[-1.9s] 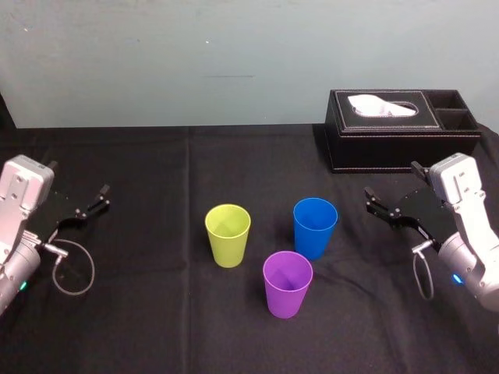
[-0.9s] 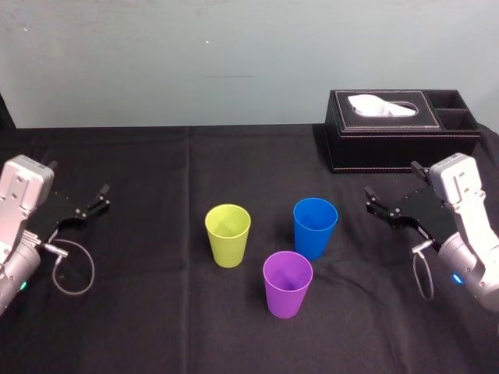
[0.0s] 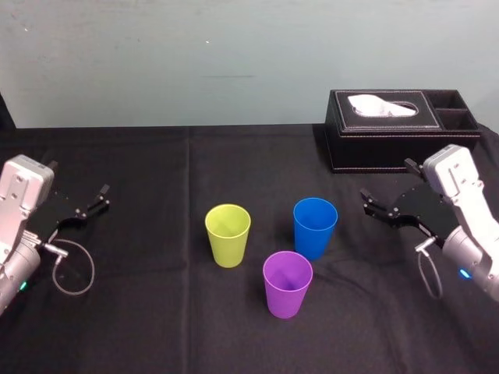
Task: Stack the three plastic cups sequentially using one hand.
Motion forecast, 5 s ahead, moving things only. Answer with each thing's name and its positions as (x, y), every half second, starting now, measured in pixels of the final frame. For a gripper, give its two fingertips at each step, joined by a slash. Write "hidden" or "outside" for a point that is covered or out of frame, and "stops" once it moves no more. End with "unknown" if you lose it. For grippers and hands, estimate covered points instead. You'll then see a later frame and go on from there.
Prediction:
robot's right gripper: (362, 188)/(402, 161) (382, 179)/(424, 147) (384, 208)/(420, 171) (381, 264)/(406, 220) (363, 313)/(382, 267) (342, 329)/(361, 284) (323, 331)/(343, 286) (308, 328)/(328, 284) (297, 320)/(319, 277) (288, 311)/(312, 269) (280, 310)/(304, 268)

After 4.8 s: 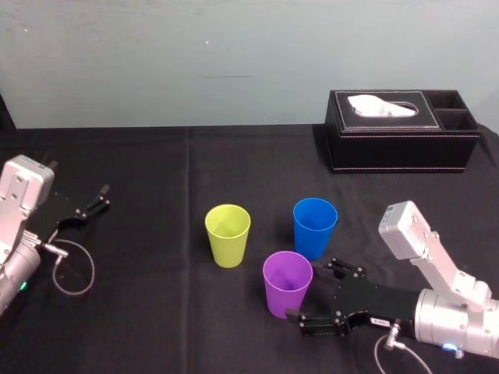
purple plastic cup: (287, 284) (287, 284) (287, 284) (287, 283) (287, 282) (289, 279) (290, 276) (295, 231) (268, 195) (243, 186) (231, 191)
robot's right gripper: (282, 310)/(306, 268) (277, 308)/(301, 267) (273, 303)/(297, 262) (271, 300)/(296, 260) (273, 295)/(292, 265) (274, 295)/(291, 266) (277, 288)/(295, 259) (282, 244)/(303, 214) (251, 205)/(274, 177) (225, 196)/(247, 169) (217, 200)/(239, 174)

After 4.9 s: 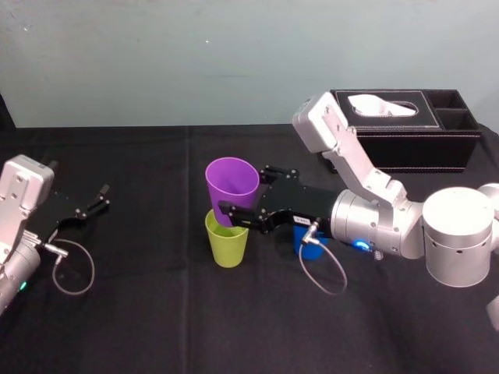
purple plastic cup: (232, 190) (228, 195) (227, 199) (228, 203) (228, 206) (228, 208) (228, 218) (228, 227) stops
robot's right gripper: (217, 201)/(239, 174) (214, 205)/(236, 179) (212, 209)/(234, 183) (213, 213)/(235, 187) (213, 216)/(235, 191) (212, 218)/(237, 189) (210, 221)/(240, 186) (212, 213)/(243, 178) (238, 192)/(271, 158) (290, 194)/(323, 161) (334, 219)/(367, 189)

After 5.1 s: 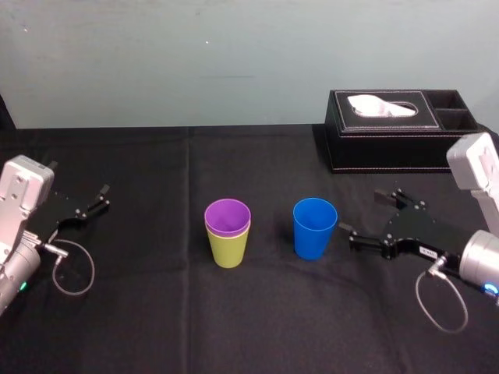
robot's right gripper: (339, 225)/(371, 195) (332, 254)/(363, 225) (321, 256)/(353, 227) (315, 253)/(346, 225) (306, 246)/(338, 218) (297, 237)/(328, 211) (292, 233)/(324, 209) (292, 233)/(323, 209) (295, 230)/(319, 211) stops

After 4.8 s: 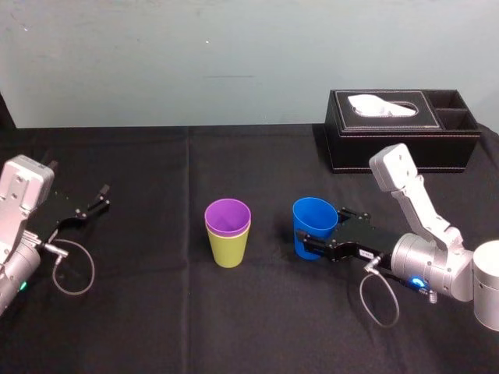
blue plastic cup: (313, 227) (320, 214) (316, 179) (281, 170) (252, 180) (239, 188) (235, 192) (231, 194) (229, 197) (229, 199) (228, 214)
robot's right gripper: (296, 229)/(319, 212) (302, 216)/(326, 197) (295, 182)/(320, 161) (258, 177)/(283, 151) (230, 187)/(254, 162) (219, 195)/(242, 169) (215, 198)/(238, 173) (211, 200)/(234, 175) (210, 204)/(233, 179) (210, 206)/(233, 181) (208, 210)/(237, 178)

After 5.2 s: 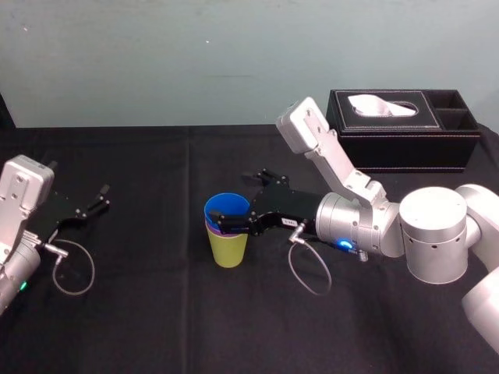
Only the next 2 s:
robot's right gripper: (207, 210)/(238, 177) (208, 208)/(240, 174) (251, 172)/(288, 142) (294, 170)/(333, 145) (309, 184)/(348, 161)

